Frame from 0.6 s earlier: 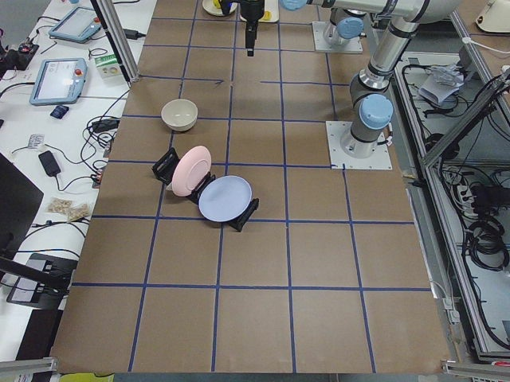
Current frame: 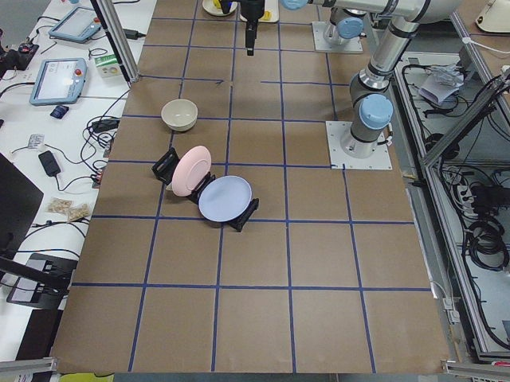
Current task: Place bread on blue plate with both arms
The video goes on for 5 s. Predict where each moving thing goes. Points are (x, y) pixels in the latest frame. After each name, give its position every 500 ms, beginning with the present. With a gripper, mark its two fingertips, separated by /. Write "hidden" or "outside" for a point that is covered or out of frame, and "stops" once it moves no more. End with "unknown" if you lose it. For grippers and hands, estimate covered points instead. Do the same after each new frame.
blue plate: (225, 198) (225, 198) (225, 198) (225, 198) (225, 199) (225, 199) (224, 199) (224, 199) (224, 198) (231, 188) (235, 165)
yellow ridged bread: (257, 15) (257, 15) (257, 15) (257, 15) (257, 15) (257, 15) (257, 15) (257, 15) (257, 13) (256, 5) (254, 3)
right gripper: (250, 56)/(250, 52) (256, 104)/(254, 99) (261, 152)/(257, 146) (264, 192)/(259, 186) (260, 204)/(253, 198) (255, 215)/(248, 211) (252, 218)/(245, 215) (248, 218)/(243, 214) (246, 215)/(242, 212) (251, 204)/(247, 201) (253, 180)/(250, 177)

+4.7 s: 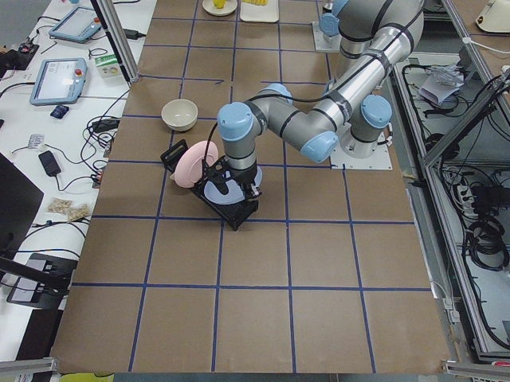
blue plate: (233, 184) (236, 149) (238, 113) (241, 78) (241, 77) (242, 79) stops
yellow ridged bread: (255, 1) (253, 5) (251, 9) (249, 13) (244, 24) (239, 36) (236, 49) (241, 70) (246, 77) (249, 81) (249, 81)
right gripper: (253, 199)/(249, 196) (253, 164)/(250, 160) (252, 128)/(250, 125) (252, 93)/(250, 90) (250, 91)/(249, 87) (248, 92)/(247, 86) (245, 91)/(245, 84) (240, 81)/(240, 74) (241, 66)/(241, 61) (243, 58)/(243, 53) (246, 59)/(246, 54)
left gripper: outside outside outside (244, 14)/(245, 10) (240, 25)/(241, 21) (235, 37)/(237, 33) (232, 50)/(233, 46) (236, 71)/(238, 66) (240, 78)/(241, 72) (243, 82)/(243, 76) outside

